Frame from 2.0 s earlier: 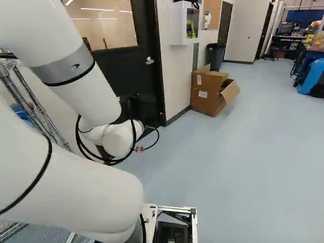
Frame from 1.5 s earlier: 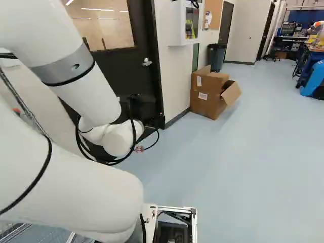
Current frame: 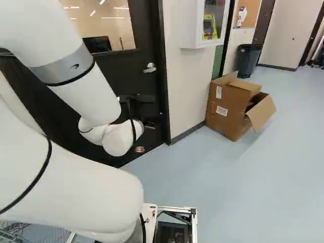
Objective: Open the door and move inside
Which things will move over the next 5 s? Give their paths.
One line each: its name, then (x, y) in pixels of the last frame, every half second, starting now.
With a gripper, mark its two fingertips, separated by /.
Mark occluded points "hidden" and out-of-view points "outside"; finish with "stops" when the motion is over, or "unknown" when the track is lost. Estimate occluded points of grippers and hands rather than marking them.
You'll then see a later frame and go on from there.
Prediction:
black door with window and lever handle: (99, 76) (104, 79) (107, 83) (106, 85) (103, 86) stops
black robot gripper: (162, 114)/(138, 112) (162, 114)/(138, 112) (162, 114)/(138, 112) (162, 114)/(138, 112) (162, 113)/(138, 112) (162, 108)/(139, 107) (163, 101)/(139, 100) (163, 94)/(140, 93) (162, 87)/(139, 86) (159, 79)/(137, 79) (159, 71)/(137, 73)

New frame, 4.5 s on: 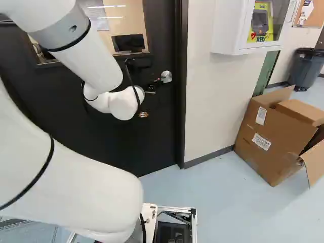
black robot gripper: (159, 79)/(137, 79) (159, 71)/(137, 73) (157, 65)/(137, 68) (158, 67)/(138, 70) (158, 73)/(139, 76) (159, 79)/(141, 81) (160, 85)/(142, 87) (161, 91)/(143, 92) (160, 93)/(142, 95) (160, 92)/(141, 95) (159, 90)/(140, 92)

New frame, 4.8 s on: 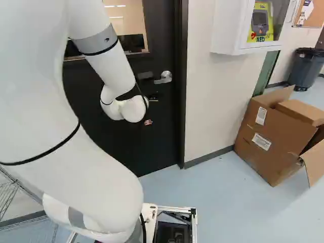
black robot gripper: (159, 92)/(140, 95) (158, 86)/(139, 89) (158, 80)/(138, 83) (159, 75)/(139, 78) (162, 71)/(142, 74) (164, 74)/(145, 77) (165, 79)/(147, 81) (165, 84)/(148, 86) (165, 88)/(149, 89) (167, 91)/(152, 92) (167, 91)/(153, 91)

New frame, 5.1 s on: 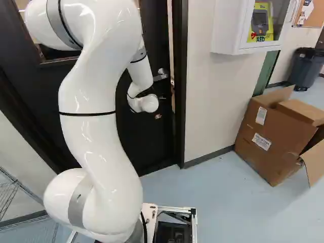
black door with window and lever handle: (100, 84) (99, 83) (98, 82) (97, 81) (95, 80) (94, 79) (93, 79) (92, 78) stops
black robot gripper: (168, 91)/(153, 91) (168, 90)/(154, 90) (168, 90)/(155, 89) (166, 89)/(153, 88) (163, 88)/(150, 87) (159, 87)/(147, 87) (155, 87)/(143, 87) (151, 87)/(139, 87) (150, 87)/(138, 87) (151, 88)/(139, 88) (152, 89)/(138, 89)

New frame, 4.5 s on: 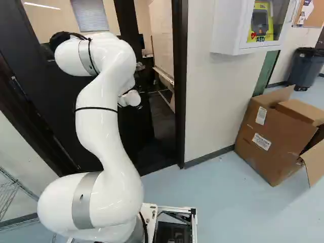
black robot gripper: (151, 88)/(139, 88) (152, 89)/(138, 89) (152, 91)/(138, 91) (153, 93)/(138, 93) (154, 97)/(137, 96) (155, 100)/(137, 99) (157, 104)/(138, 103) (160, 108)/(139, 106) (162, 110)/(140, 109) stops

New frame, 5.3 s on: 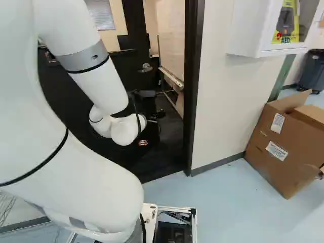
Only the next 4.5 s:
black door with window and lever handle: (94, 79) (99, 81) (104, 83) (109, 85) (115, 87) stops
black robot gripper: (163, 110)/(141, 109) (163, 110)/(141, 109) (163, 110)/(141, 109) (163, 110)/(141, 109) (163, 110)/(141, 109) (162, 110)/(140, 109) (161, 109)/(140, 108) (160, 108)/(139, 106) (157, 107)/(137, 105) (154, 106)/(134, 103)

